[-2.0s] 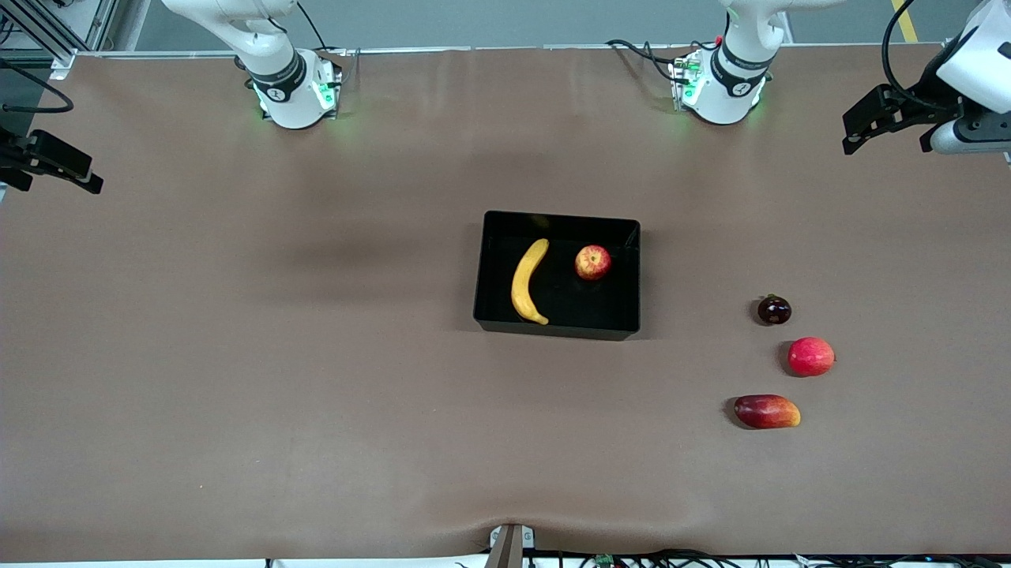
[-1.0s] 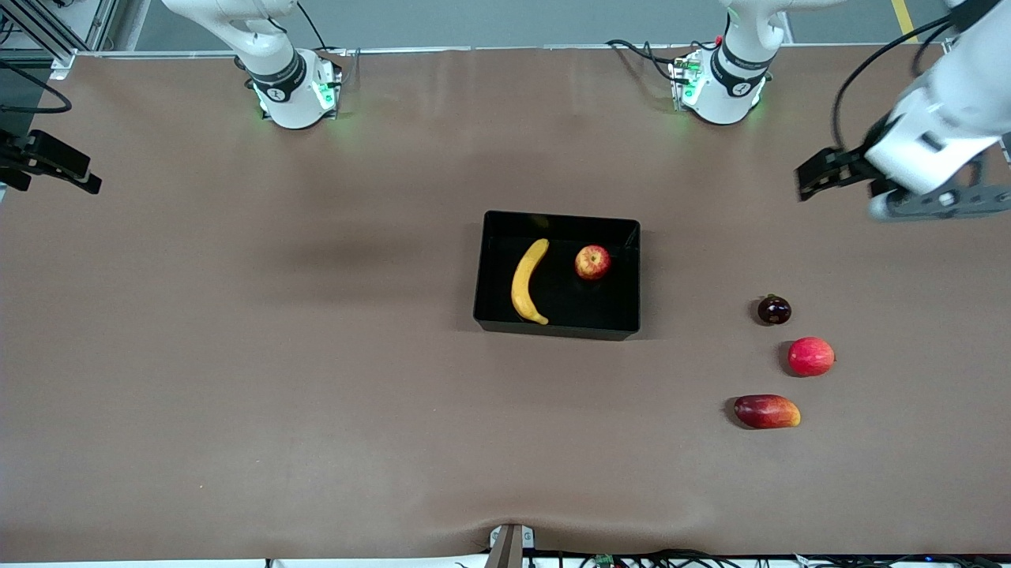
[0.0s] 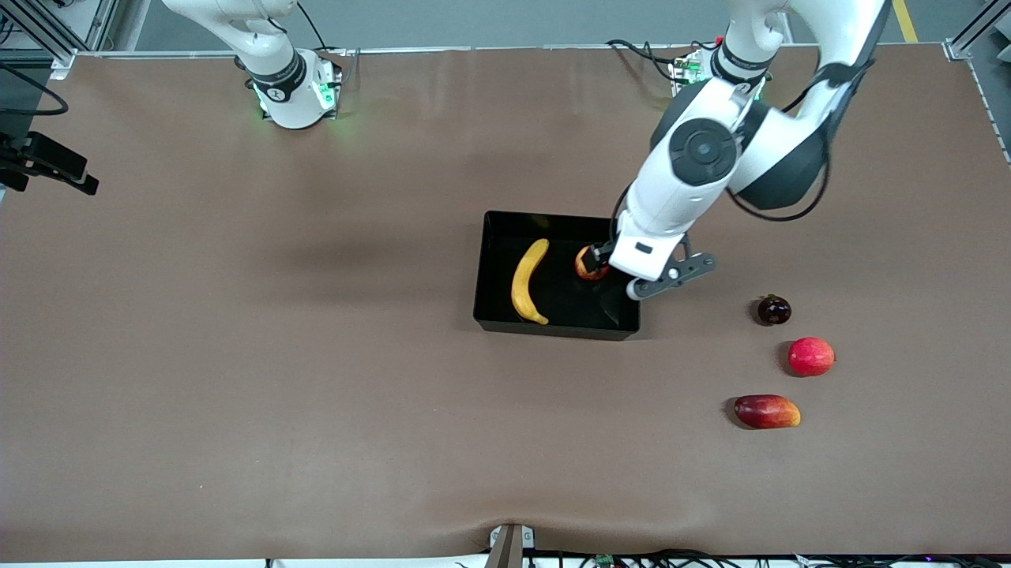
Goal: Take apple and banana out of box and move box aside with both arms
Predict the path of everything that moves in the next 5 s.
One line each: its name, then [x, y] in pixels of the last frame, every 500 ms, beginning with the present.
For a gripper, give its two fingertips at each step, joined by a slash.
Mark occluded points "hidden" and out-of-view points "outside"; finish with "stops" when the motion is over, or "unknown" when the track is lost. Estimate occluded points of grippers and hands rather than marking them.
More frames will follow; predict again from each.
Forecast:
red-yellow apple: [592, 262] [592, 262] hidden hidden hidden hidden [757, 301] [754, 342] [758, 351] [740, 341] [718, 330]
robot's left gripper: [595, 268]/[641, 250] [584, 268]/[623, 248] [575, 271]/[611, 250] [577, 271]/[612, 251] [579, 275]/[606, 259] [616, 271]/[649, 252] [754, 314]/[785, 292] [746, 356]/[774, 337] [751, 363]/[779, 345] [724, 349]/[752, 333] [704, 336]/[733, 322]

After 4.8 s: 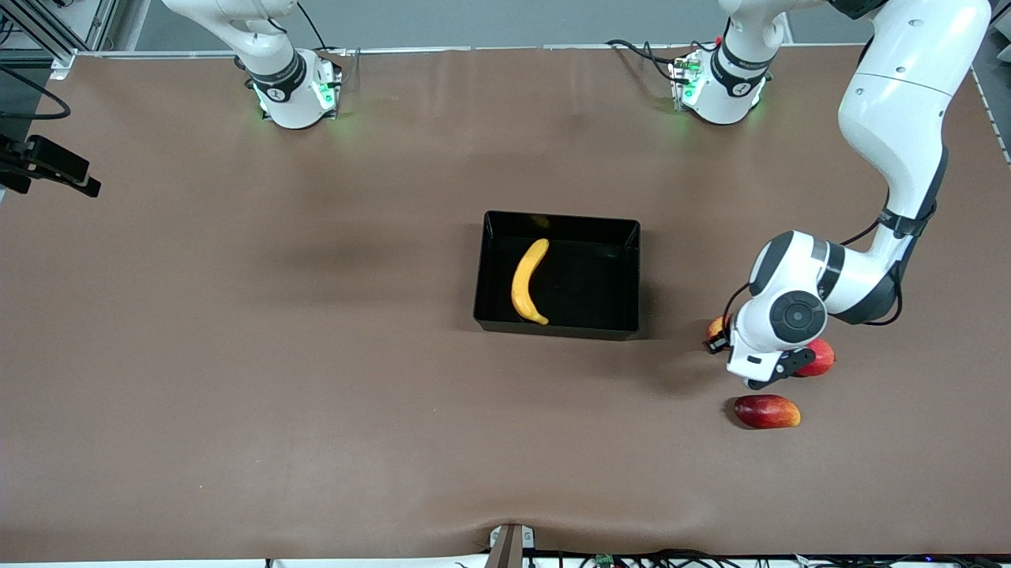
red-yellow apple: [727, 333] [709, 326] stops
yellow banana: [528, 282] [528, 282] [528, 282] [528, 282] [528, 282] [528, 282] [528, 282] [528, 282] [529, 283] [541, 287] [590, 305]
robot's left gripper: [715, 341]/[744, 326] [695, 332]/[725, 318] [690, 334]/[719, 321] [688, 336]/[724, 319] [692, 336]/[734, 319] [608, 297]/[653, 287] [528, 271]/[571, 270] [512, 290]/[552, 291] [515, 293]/[536, 295] [517, 294]/[534, 295] [513, 280]/[532, 280]

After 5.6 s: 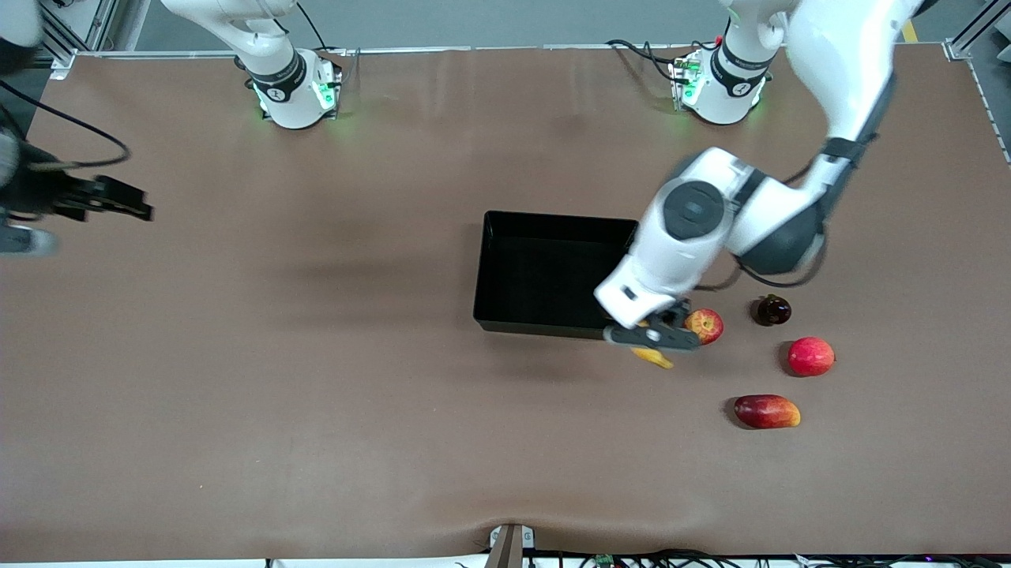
yellow banana: [651, 327] [732, 359] [733, 380] [728, 382] stops
black box: [558, 275] [558, 275] [558, 275] [558, 275] [558, 275] [555, 271] [509, 280] [404, 300] [319, 305] [276, 299] [232, 293]
robot's left gripper: [624, 323]/[645, 325] [712, 349]/[731, 357] [714, 367]/[729, 380] [707, 374]/[722, 386] [697, 376]/[712, 387] [692, 377]/[729, 402] [697, 372]/[741, 398] [731, 320]/[787, 338] [804, 271]/[873, 282] [831, 256]/[903, 264] [844, 245]/[919, 252]
robot's right gripper: [94, 216]/[154, 215] [236, 244]/[291, 241] [386, 237]/[437, 238] [443, 253]/[488, 251] [466, 268]/[495, 267] [477, 271]/[480, 271] [435, 275]/[438, 275] [321, 297]/[324, 297] [195, 306]/[197, 306] [148, 305]/[150, 305] [145, 296]/[150, 295]

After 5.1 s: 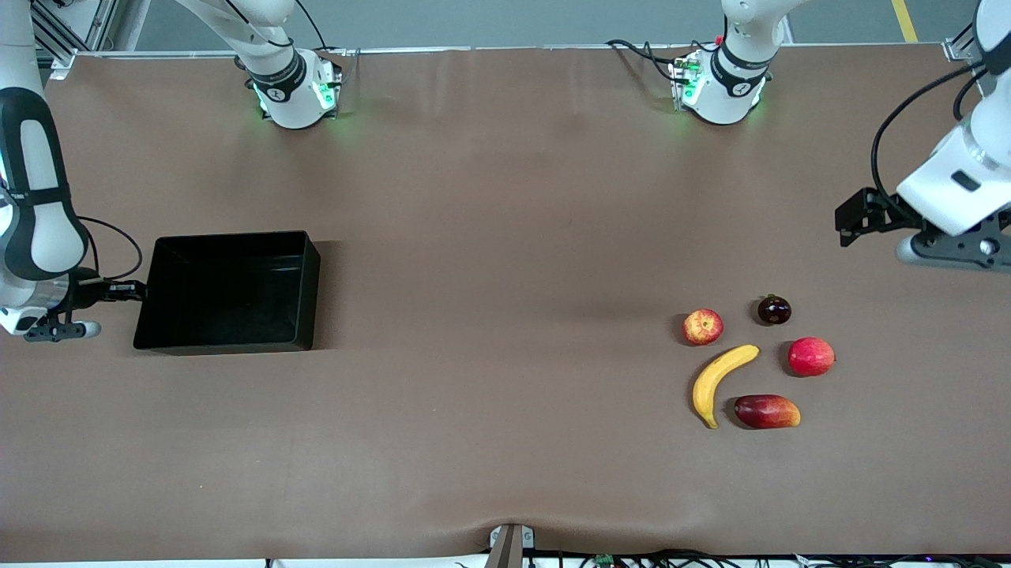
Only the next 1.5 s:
robot's left gripper: [844, 241]/[919, 248] [832, 216]/[908, 222] [830, 175]/[903, 177] [827, 172]/[898, 175]
robot's right gripper: [143, 295]/[151, 295] [97, 323]/[135, 312] [40, 344]/[97, 322] [38, 257]/[103, 239]

